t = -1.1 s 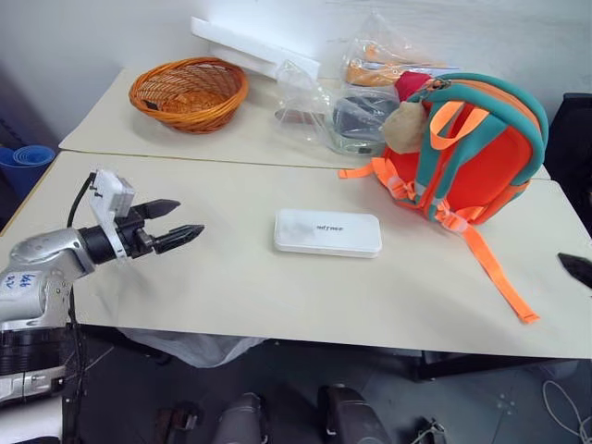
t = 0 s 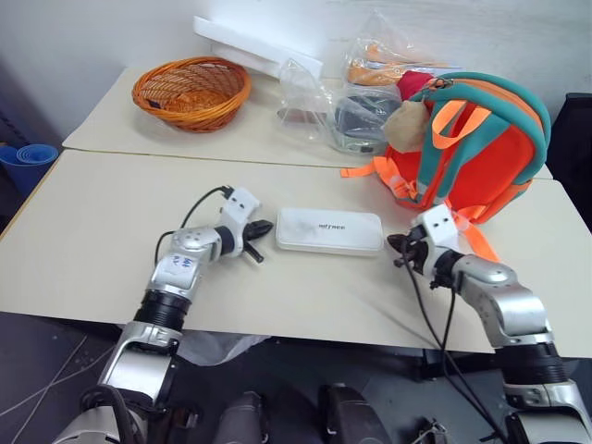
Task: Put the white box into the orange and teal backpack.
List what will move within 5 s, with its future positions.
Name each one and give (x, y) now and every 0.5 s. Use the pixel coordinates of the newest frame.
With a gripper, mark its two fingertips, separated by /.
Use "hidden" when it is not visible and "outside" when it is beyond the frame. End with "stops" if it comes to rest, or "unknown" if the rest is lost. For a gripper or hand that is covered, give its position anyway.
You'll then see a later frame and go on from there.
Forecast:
white box: (328, 232) (332, 244) (329, 250) (331, 247) (300, 205) (269, 164) (238, 104) (244, 124) (292, 181) (356, 216) hidden
orange and teal backpack: (465, 150) (465, 150) (465, 150) (465, 150) (465, 148) (464, 147) (460, 168) (432, 216) (421, 234) (420, 233) (414, 231)
beige plush keychain: (405, 128) (405, 128) (405, 128) (405, 128) (402, 126) (398, 124) (388, 159) (374, 217) (371, 240) (364, 243) (359, 235)
left gripper: (270, 223)/(274, 226) (271, 241)/(275, 244) (269, 250)/(274, 250) (318, 258)/(325, 253) (288, 222)/(294, 218) (258, 186)/(264, 183) (230, 138)/(235, 136) (224, 161)/(230, 161) (264, 204)/(268, 212) (336, 212)/(330, 241) (304, 195)/(303, 236)
right gripper: (389, 236)/(387, 240) (391, 248)/(388, 251) (404, 255)/(401, 258) (383, 245)/(380, 249) (392, 213)/(386, 215) (401, 180)/(392, 182) (417, 188)/(404, 192) (418, 248)/(407, 256) (418, 268)/(407, 276) (409, 266)/(397, 274) (404, 264)/(393, 272)

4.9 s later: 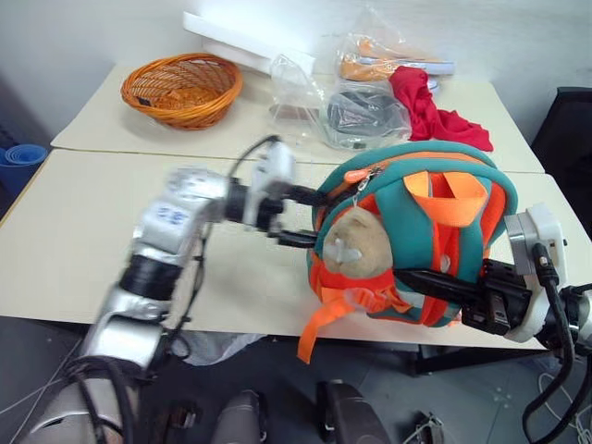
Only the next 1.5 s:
beige plush keychain: (357, 243) (329, 239) (292, 243) (286, 261)
left gripper: (331, 199)/(324, 241) (291, 209)/(289, 239) (275, 226)/(271, 244) (279, 250)/(276, 258)
right gripper: (404, 264)/(392, 272) (411, 265)/(400, 274) (419, 268)/(409, 276) (425, 265)/(414, 274)

